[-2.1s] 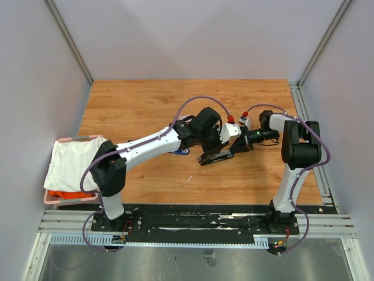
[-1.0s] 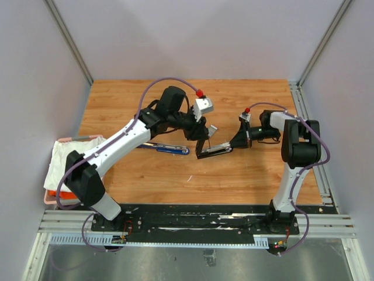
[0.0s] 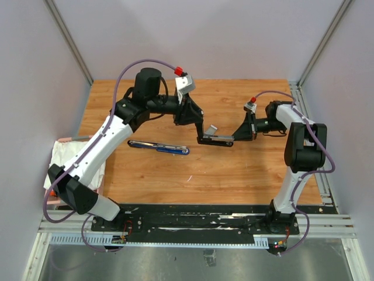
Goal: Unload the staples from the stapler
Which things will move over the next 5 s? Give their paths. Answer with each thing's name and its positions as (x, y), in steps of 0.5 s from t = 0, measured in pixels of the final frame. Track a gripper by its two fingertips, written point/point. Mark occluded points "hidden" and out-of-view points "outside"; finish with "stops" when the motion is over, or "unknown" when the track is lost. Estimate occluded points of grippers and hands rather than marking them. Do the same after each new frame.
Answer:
black stapler: (210, 135) (206, 139) (202, 142) (202, 141) (202, 139) (202, 137) (202, 134) (202, 133) (202, 132) (204, 134) (209, 140)
robot's left gripper: (202, 115)/(203, 119) (203, 114)/(204, 118) (201, 117)/(203, 120) (201, 114)/(204, 117) (200, 112)/(203, 115) (198, 111)/(201, 114) (198, 109)/(201, 111) (198, 107)/(201, 109) (196, 105)/(200, 108) (192, 103)/(200, 108) (187, 98)/(198, 105)
robot's right gripper: (231, 137)/(232, 139) (237, 137)/(237, 138) (228, 146)/(235, 134) (213, 147)/(221, 129) (203, 149)/(211, 131) (198, 146)/(206, 131) (196, 142)/(204, 130) (197, 138)/(201, 131) (197, 138)/(201, 131) (198, 139)/(202, 133) (207, 136)/(211, 132)

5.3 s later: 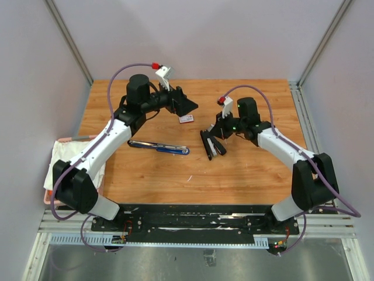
black stapler: (213, 144) (212, 144) (212, 144) (212, 144) (212, 144) (210, 144) (211, 126) (213, 116) (217, 110) (216, 111) (214, 114)
robot's left gripper: (187, 97)/(198, 105) (185, 101)/(198, 110) (182, 110)/(194, 120) (181, 109)/(194, 119) (181, 109)/(194, 119) (181, 109)/(194, 118) (183, 109)/(195, 119) (195, 110)/(202, 119) (210, 119)/(215, 127) (212, 120)/(218, 126) (214, 122)/(222, 127)
robot's right gripper: (210, 133)/(210, 133) (213, 133)/(215, 131) (217, 149)/(222, 144) (215, 148)/(221, 142) (215, 151)/(221, 146) (217, 146)/(220, 143) (221, 127)/(224, 124) (223, 119)/(227, 116) (226, 115)/(230, 112) (224, 116)/(228, 114) (222, 120)/(226, 118)

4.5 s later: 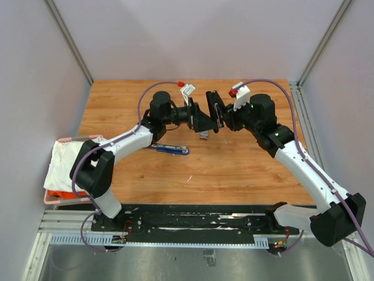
black stapler: (216, 111) (214, 114) (216, 113) (215, 115) (212, 117) (206, 121) (205, 123) (205, 129) (204, 134) (204, 138) (207, 142)
robot's left gripper: (212, 120)/(218, 126) (215, 123)/(222, 127) (218, 125)/(220, 126) (215, 128)/(218, 130) (207, 130)/(210, 133) (202, 132)/(205, 135) (202, 133)/(204, 138) (201, 141)/(202, 147) (202, 144)/(201, 150) (196, 147)/(196, 153) (193, 150)/(193, 156)
robot's right gripper: (224, 117)/(228, 114) (222, 120)/(226, 118) (223, 120)/(227, 117) (227, 120)/(231, 116) (225, 122)/(229, 116) (214, 132)/(218, 125) (213, 140)/(216, 130) (211, 146)/(213, 134) (208, 151)/(208, 144) (216, 151)/(215, 146) (226, 151)/(225, 146)

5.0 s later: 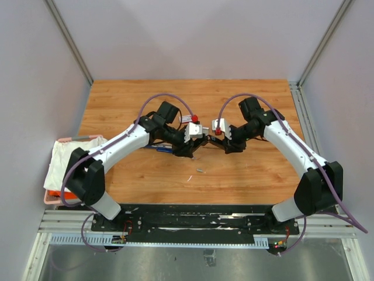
black stapler: (207, 143) (208, 143) (209, 140) (210, 140) (210, 140) (210, 141) (209, 146) (202, 149) (196, 147) (199, 120) (202, 116)
robot's left gripper: (193, 150)/(193, 156) (195, 151)/(195, 158) (198, 147)/(198, 154) (190, 149)/(190, 156) (190, 149)/(190, 156) (189, 150)/(189, 156) (188, 151)/(188, 157) (184, 150)/(185, 156) (188, 146)/(190, 152) (193, 122)/(195, 126) (198, 121)/(200, 124)
robot's right gripper: (226, 151)/(226, 146) (230, 152)/(229, 147) (224, 150)/(224, 145) (233, 144)/(233, 138) (226, 137)/(226, 130) (222, 137)/(221, 131) (225, 143)/(225, 137) (221, 153)/(221, 153) (213, 155)/(214, 146) (208, 141)/(212, 129) (199, 135)/(202, 126)

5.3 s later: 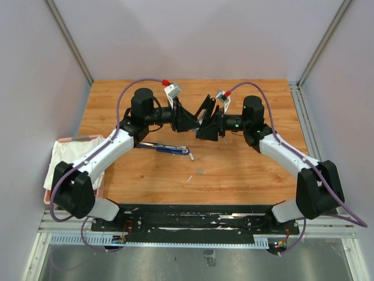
black stapler: (205, 114) (206, 116) (207, 119) (213, 123) (219, 133) (217, 147) (213, 152) (211, 152) (211, 149) (209, 133) (201, 124)
robot's left gripper: (198, 121)/(200, 125) (198, 122)/(200, 126) (195, 124)/(197, 129) (194, 128)/(197, 136) (187, 123)/(194, 136) (196, 118)/(198, 139) (203, 134)/(203, 151) (206, 140)/(205, 153) (209, 143)/(208, 148) (200, 126)/(201, 130) (194, 114)/(194, 119)
robot's right gripper: (196, 135)/(197, 130) (200, 135)/(201, 132) (212, 142)/(213, 139) (220, 142)/(222, 138) (229, 147)/(230, 143) (230, 163)/(231, 159) (228, 164)/(228, 159) (227, 163)/(228, 158) (227, 161)/(228, 156) (232, 136)/(239, 124) (226, 121)/(229, 120)

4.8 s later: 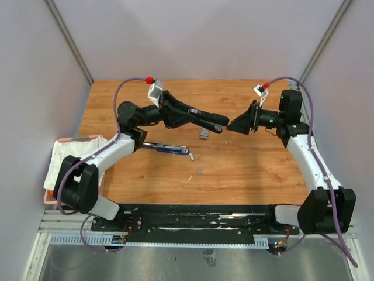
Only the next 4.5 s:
black stapler: (206, 118) (194, 133) (192, 135) (191, 137) (192, 139) (202, 144) (215, 150) (230, 160) (237, 166) (236, 167)
robot's left gripper: (197, 112)/(197, 117) (194, 114)/(194, 119) (193, 117)/(194, 122) (193, 118)/(194, 123) (193, 120)/(193, 126) (191, 117)/(190, 135) (190, 126)/(190, 131) (185, 131)/(187, 143) (180, 134)/(182, 151) (182, 143)/(180, 165)
robot's right gripper: (227, 126)/(230, 122) (227, 123)/(229, 124) (205, 148)/(208, 135) (194, 155)/(198, 141) (193, 151)/(194, 146) (208, 156)/(209, 150) (228, 159)/(229, 153) (249, 164)/(249, 159) (253, 169)/(254, 163) (251, 169)/(252, 164)

